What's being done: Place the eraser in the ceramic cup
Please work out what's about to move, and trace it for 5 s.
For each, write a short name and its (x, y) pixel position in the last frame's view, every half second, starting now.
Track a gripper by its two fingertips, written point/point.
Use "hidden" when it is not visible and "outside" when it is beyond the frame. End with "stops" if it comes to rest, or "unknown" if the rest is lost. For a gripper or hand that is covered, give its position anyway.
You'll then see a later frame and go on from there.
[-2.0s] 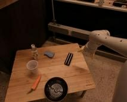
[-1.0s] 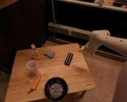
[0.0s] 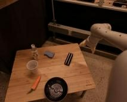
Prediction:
robot's right gripper: (79, 45)/(91, 51) (71, 40)/(82, 45) (67, 47)/(78, 51) (63, 50)/(75, 53) (63, 53)/(75, 56) (65, 54)/(75, 57) (64, 55)/(75, 58) (65, 56)/(74, 59) (66, 57)/(72, 59) (67, 57)/(72, 58) (67, 51)/(73, 53)

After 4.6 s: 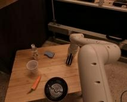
black eraser with white stripes: (70, 59) (67, 58) (63, 57) (62, 56) (62, 55) (56, 54) (51, 53) (39, 54) (31, 56) (26, 57) (25, 57)
robot's right gripper: (67, 56)/(73, 57) (67, 51)/(73, 52) (60, 54)/(66, 55) (58, 54)/(65, 54) (58, 54)/(64, 54) (58, 54)/(64, 54) (48, 53)/(55, 52) (34, 54)/(41, 52) (26, 57)/(33, 54) (21, 58)/(28, 54) (21, 58)/(28, 54)

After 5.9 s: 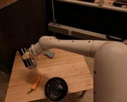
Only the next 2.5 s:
black eraser with white stripes: (26, 58) (26, 57) (27, 57) (28, 58) (30, 62) (33, 66)
robot's right gripper: (22, 58)/(28, 55) (22, 58)/(28, 55) (24, 58)/(29, 55) (23, 59)/(31, 53) (23, 59)/(33, 53) (24, 59)/(33, 53)

